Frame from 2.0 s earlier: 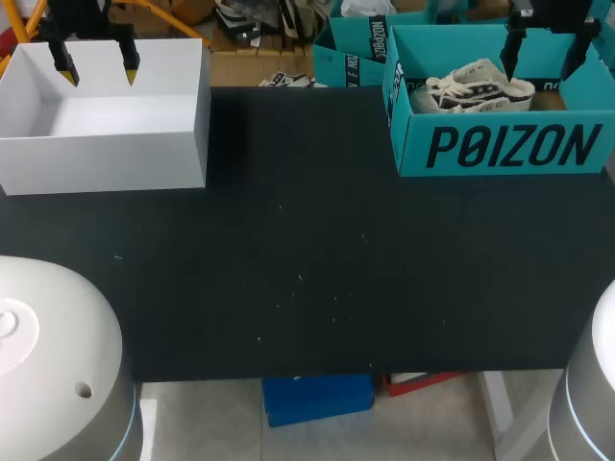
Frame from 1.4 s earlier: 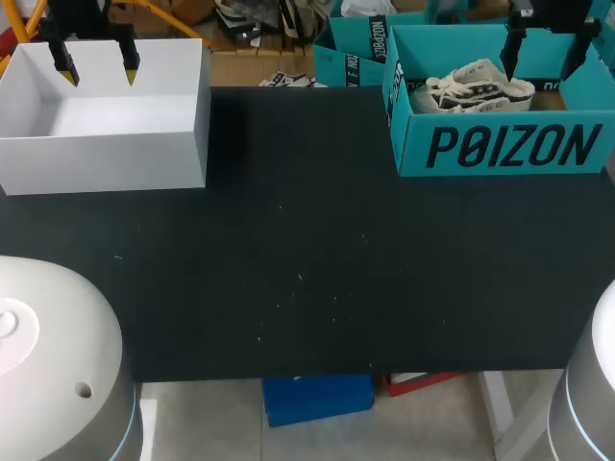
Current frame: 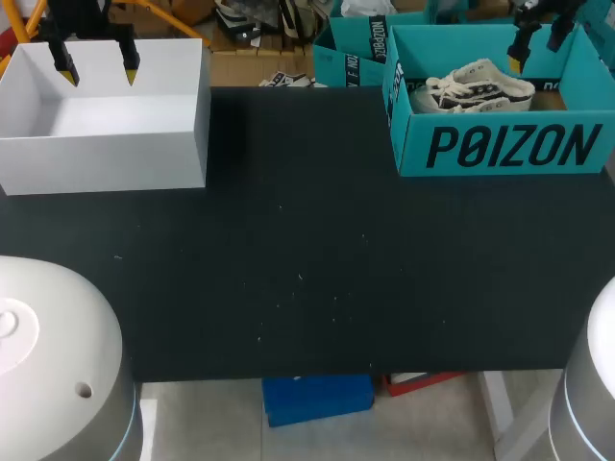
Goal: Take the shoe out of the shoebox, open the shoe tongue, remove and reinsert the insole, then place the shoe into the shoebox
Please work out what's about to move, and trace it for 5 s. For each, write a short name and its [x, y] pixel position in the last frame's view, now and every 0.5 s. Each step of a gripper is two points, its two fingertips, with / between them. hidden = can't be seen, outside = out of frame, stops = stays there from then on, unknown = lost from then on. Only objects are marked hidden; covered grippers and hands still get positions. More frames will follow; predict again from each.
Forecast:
black and white canvas shoe: [485, 115] [485, 115] [485, 115] [485, 115] [485, 115] [485, 115] [485, 115] [485, 115] [485, 120] [498, 108] [508, 85]
robot's right gripper: [515, 71]/[549, 52] [526, 78]/[537, 50] [531, 81]/[520, 49] [516, 77]/[507, 51] [496, 96]/[491, 79] [497, 108]/[493, 96] [486, 122]/[482, 112] [478, 131]/[475, 123] [474, 131]/[474, 130] [487, 111]/[486, 110] [498, 77]/[498, 77]

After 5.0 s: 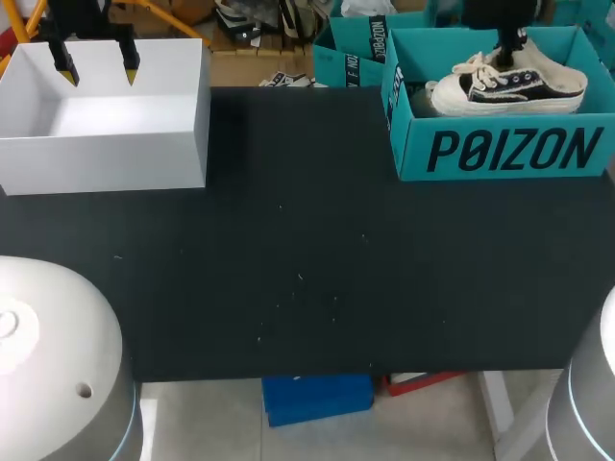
black and white canvas shoe: [508, 85] [478, 72] [418, 84] [337, 137] [288, 186] [271, 221] [265, 236] [265, 241] stops
robot's right gripper: [498, 77]/[498, 77] [481, 49]/[481, 49] [416, 60]/[416, 60] [328, 120]/[328, 120] [280, 169]/[280, 168] [263, 204]/[263, 204] [259, 219]/[259, 218] [261, 221]/[264, 201] [265, 194]/[277, 160] [283, 193]/[295, 156] [297, 191]/[308, 155]

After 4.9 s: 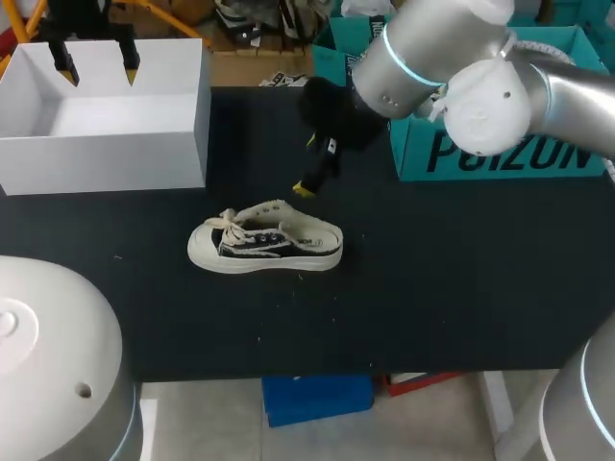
robot's right gripper: [297, 191]/[308, 155] [298, 191]/[309, 155] [299, 192]/[310, 155] [299, 192]/[310, 155] [302, 199]/[309, 160] [314, 230]/[313, 189] [313, 250]/[315, 211] [311, 264]/[314, 227] [313, 265]/[316, 228] [319, 260]/[322, 222] [321, 255]/[323, 216]

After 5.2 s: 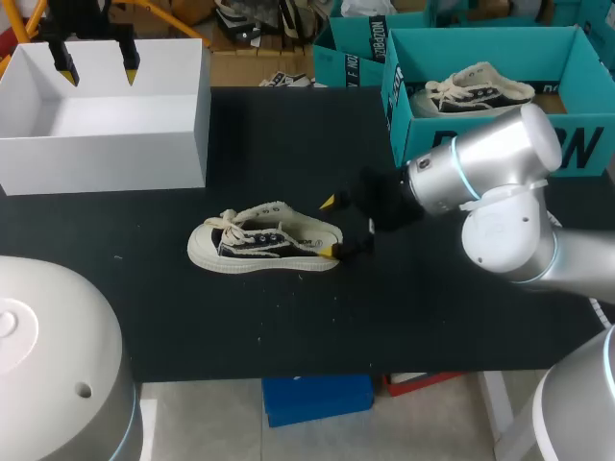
robot's left gripper: [78, 82]/[128, 82] [78, 82]/[128, 82] [78, 82]/[128, 82] [78, 82]/[128, 82] [78, 82]/[128, 82] [88, 91]/[140, 92] [132, 128]/[187, 131] [148, 146]/[203, 150] [157, 152]/[212, 155] [199, 182]/[253, 190] [222, 195]/[273, 206]
robot's right gripper: [319, 254]/[321, 216] [312, 261]/[315, 224] [309, 265]/[312, 228] [309, 268]/[312, 232] stops

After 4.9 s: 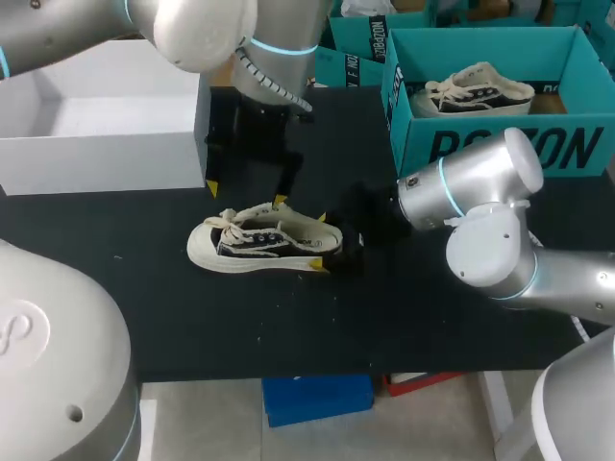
robot's left gripper: [218, 192]/[269, 203] [233, 205]/[281, 217] [238, 215]/[284, 230] [238, 218]/[282, 235] [239, 222]/[273, 236] [256, 228]/[258, 229] [263, 224]/[264, 224] [252, 212]/[253, 212] [231, 205]/[232, 205] [216, 211]/[217, 211] [204, 219]/[205, 219]

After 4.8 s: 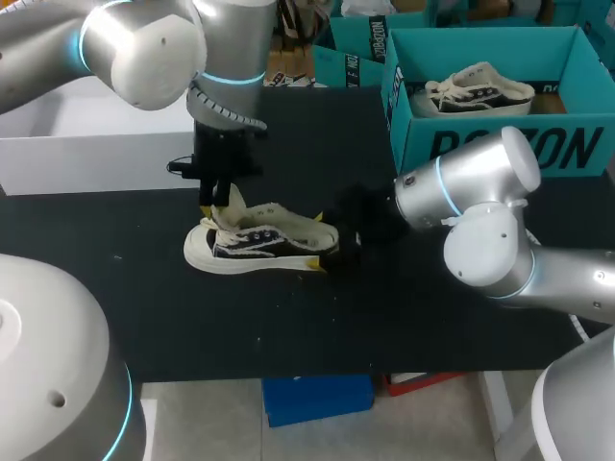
robot's left gripper: [209, 215]/[210, 216] [203, 222]/[204, 222] [192, 211]/[228, 215] [198, 190]/[246, 200] [214, 174]/[250, 195] [233, 172]/[246, 197] [242, 182]/[241, 187] [249, 181]/[249, 181] [250, 180]/[250, 180] [250, 188]/[250, 188] [250, 196]/[250, 196]

